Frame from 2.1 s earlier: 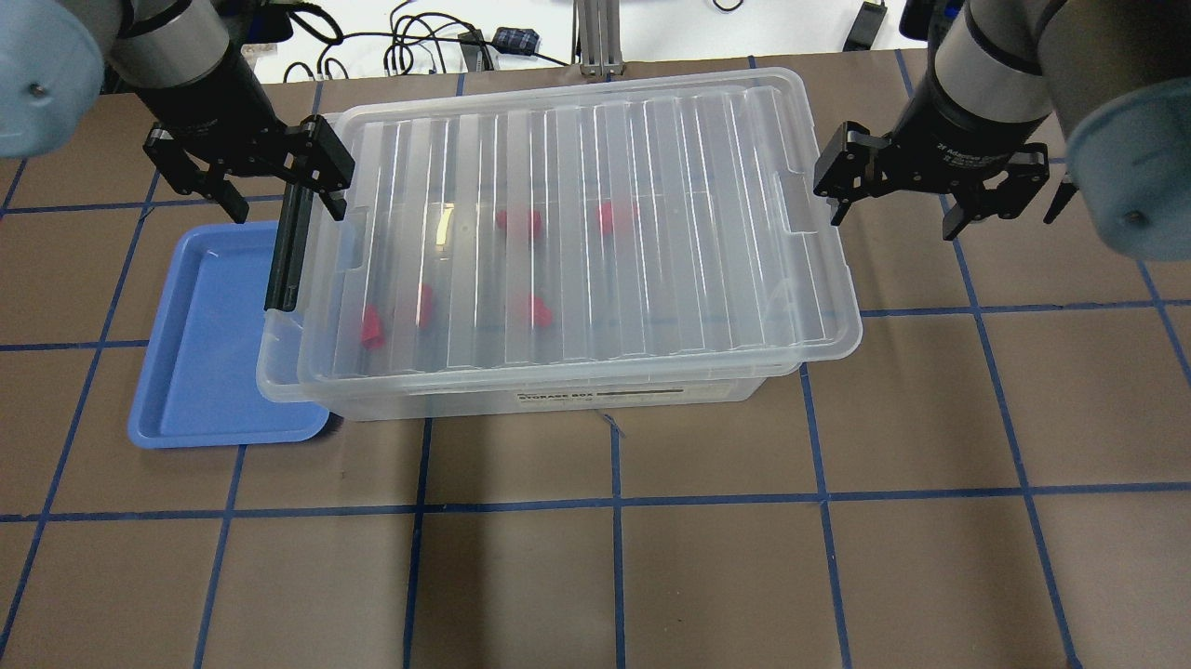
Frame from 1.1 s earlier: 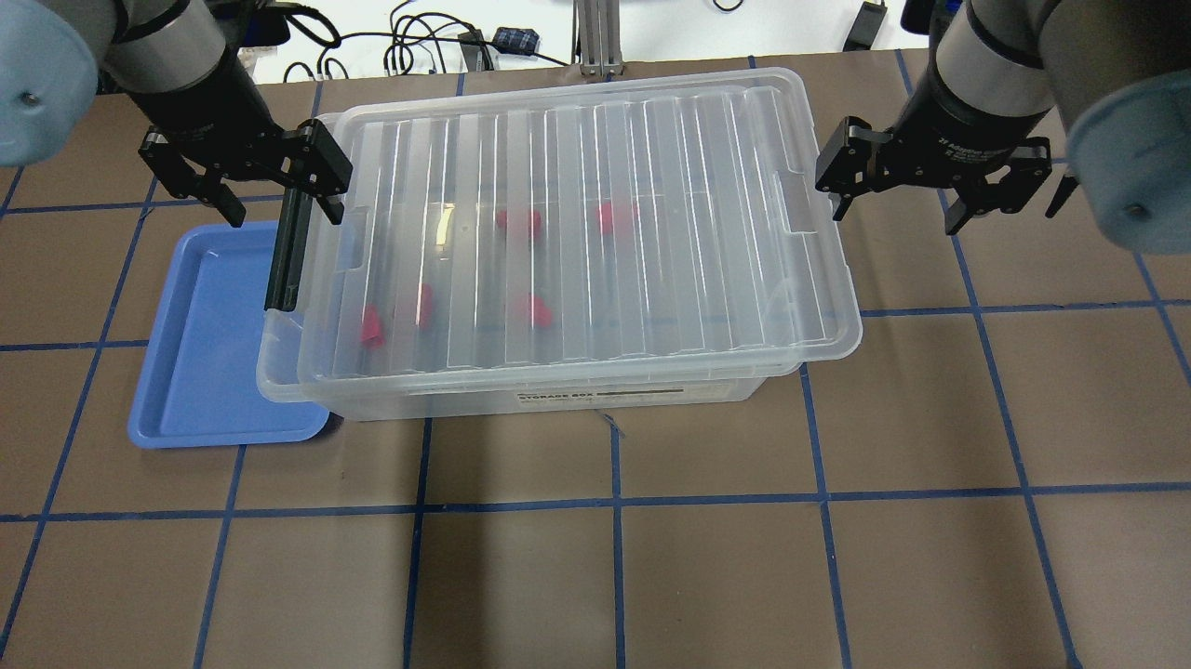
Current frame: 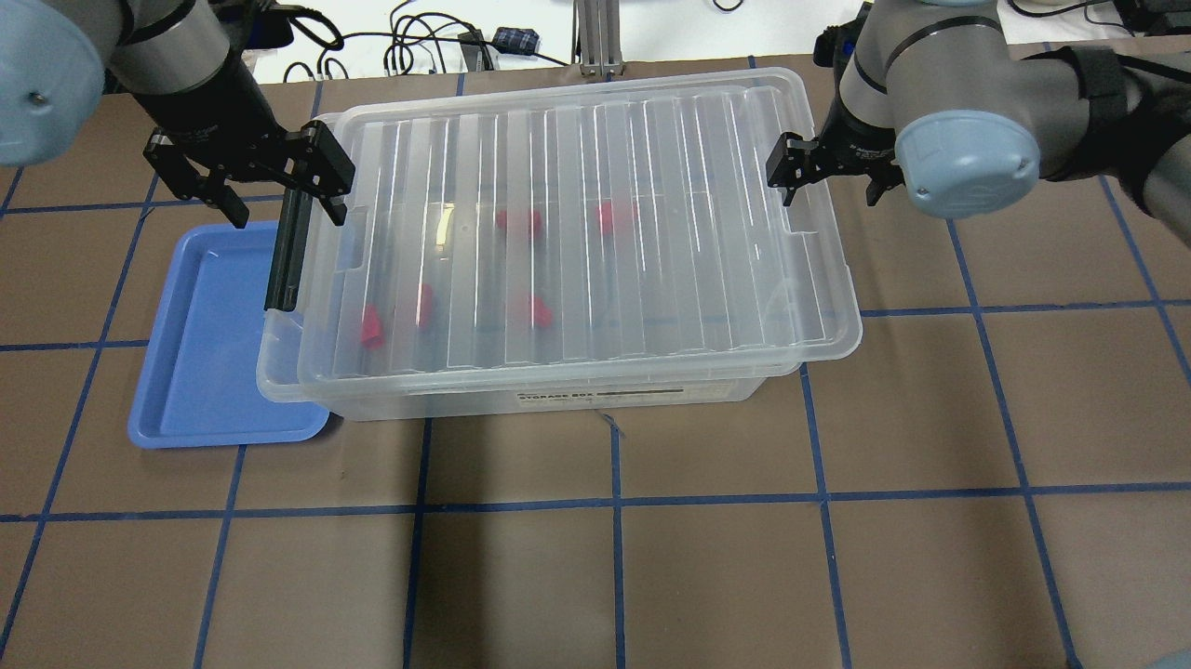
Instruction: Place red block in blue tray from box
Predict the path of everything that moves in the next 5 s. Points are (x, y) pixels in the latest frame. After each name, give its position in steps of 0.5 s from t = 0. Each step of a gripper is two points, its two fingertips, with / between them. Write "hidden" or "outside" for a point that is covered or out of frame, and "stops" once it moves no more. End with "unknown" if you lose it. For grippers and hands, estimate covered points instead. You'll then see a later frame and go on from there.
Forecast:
clear plastic box lid: (575, 225) (580, 224) (606, 222) (661, 217) (699, 214) (711, 214) (724, 214) stops
robot's left gripper: (249, 222)/(338, 218) (248, 219)/(338, 215) (250, 220)/(340, 216) (248, 219)/(338, 215) (256, 205)/(342, 201) (290, 223)/(365, 226) (329, 264)/(384, 270) (358, 286)/(403, 293) (375, 296)/(418, 303) (389, 305)/(431, 312) (397, 309)/(436, 316)
robot's right gripper: (796, 194)/(872, 194) (805, 196)/(880, 192) (848, 191)/(924, 186) (907, 186)/(985, 182) (950, 185)/(1029, 181) (973, 186)/(1054, 184) (975, 151)/(1060, 148) (983, 110)/(1083, 112) (860, 123)/(964, 133) (791, 140)/(893, 149) (791, 140)/(893, 148)

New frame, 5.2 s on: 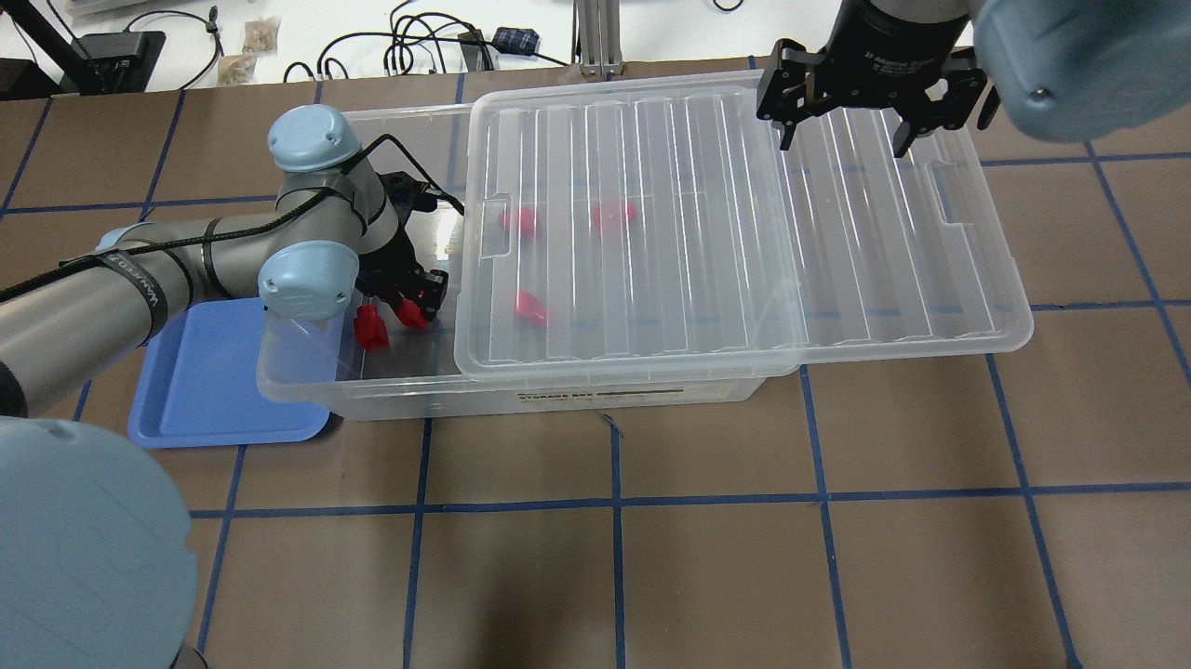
red block: (415, 308) (423, 297) (404, 270) (360, 247) (258, 211) (124, 250) (183, 291) (207, 309) (226, 322) stops
robot's left gripper: (401, 310)/(434, 315) (421, 301)/(438, 303) (396, 271)/(415, 274) (358, 252)/(379, 255) (220, 210)/(243, 212) (112, 255)/(134, 255) (175, 301)/(194, 301) (213, 324)/(232, 324) (196, 318)/(242, 317) (141, 259)/(208, 255) (146, 198)/(229, 191)
robot's right gripper: (791, 140)/(893, 148) (791, 141)/(892, 149) (791, 141)/(892, 148) (791, 141)/(892, 148) (791, 140)/(892, 148) (791, 141)/(892, 149) (791, 141)/(892, 149) (791, 141)/(892, 149) (791, 141)/(892, 149) (794, 133)/(896, 141) (826, 126)/(928, 131)

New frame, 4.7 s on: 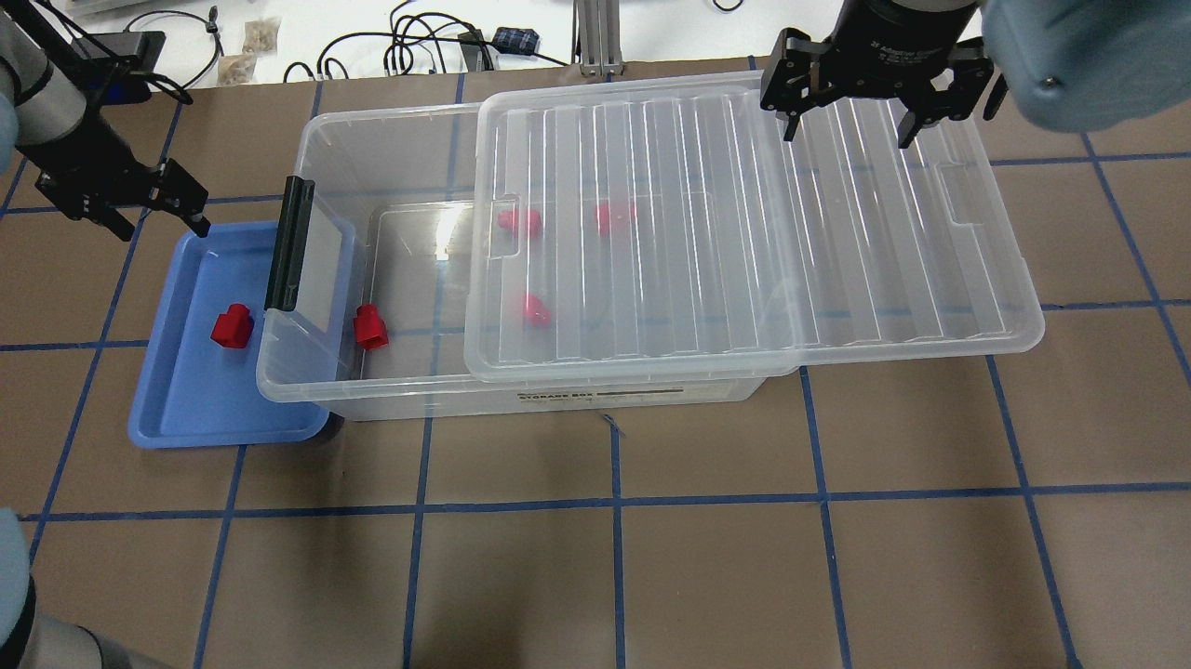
clear plastic box lid: (735, 216) (735, 216) (735, 216) (735, 216) (732, 216) (713, 217) (682, 218) (651, 220) (621, 221) (591, 223) (576, 223)
robot's left gripper: (133, 223)/(207, 218) (176, 190)/(264, 183) (243, 217)/(333, 212) (250, 238)/(340, 234) stops
robot's right gripper: (796, 131)/(898, 139) (913, 114)/(1019, 116) (1030, 118)/(1137, 114) (1084, 169)/(1179, 168) (1029, 191)/(1112, 192) (971, 190)/(1050, 189) (940, 191)/(1017, 188) (917, 196)/(992, 194) (889, 197)/(963, 194) (857, 196)/(931, 194) (839, 191)/(913, 190)

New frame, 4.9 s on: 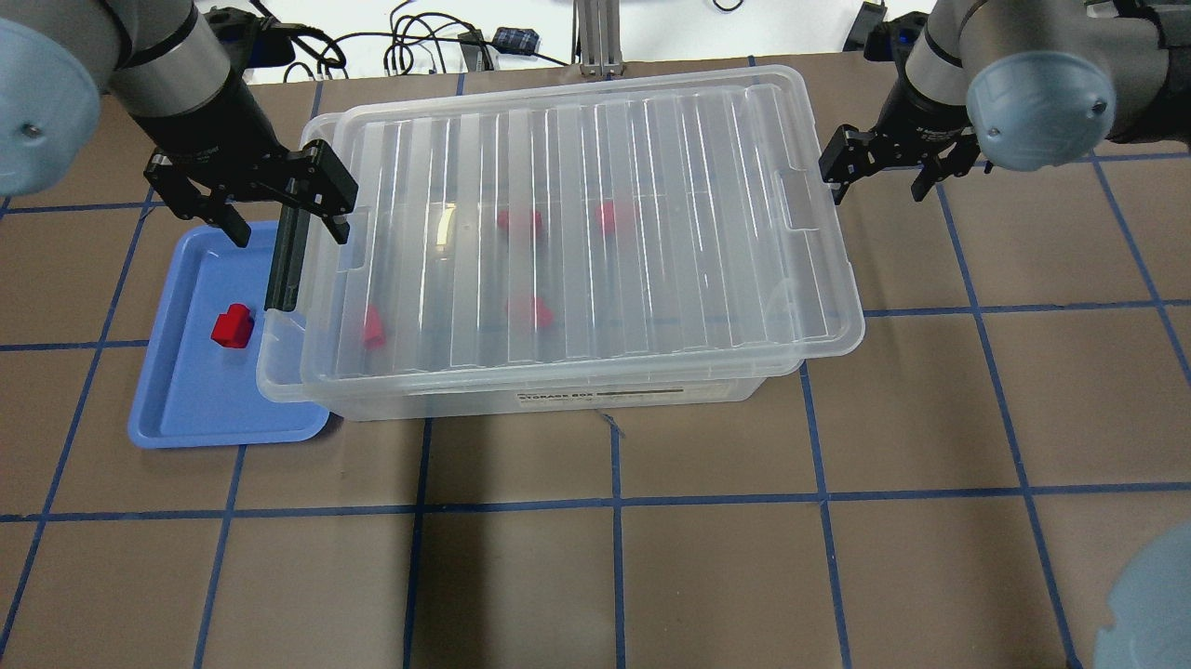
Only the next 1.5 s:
robot's right gripper: (840, 192)/(915, 190) (841, 184)/(917, 181) (873, 132)/(962, 129) (839, 142)/(940, 143)

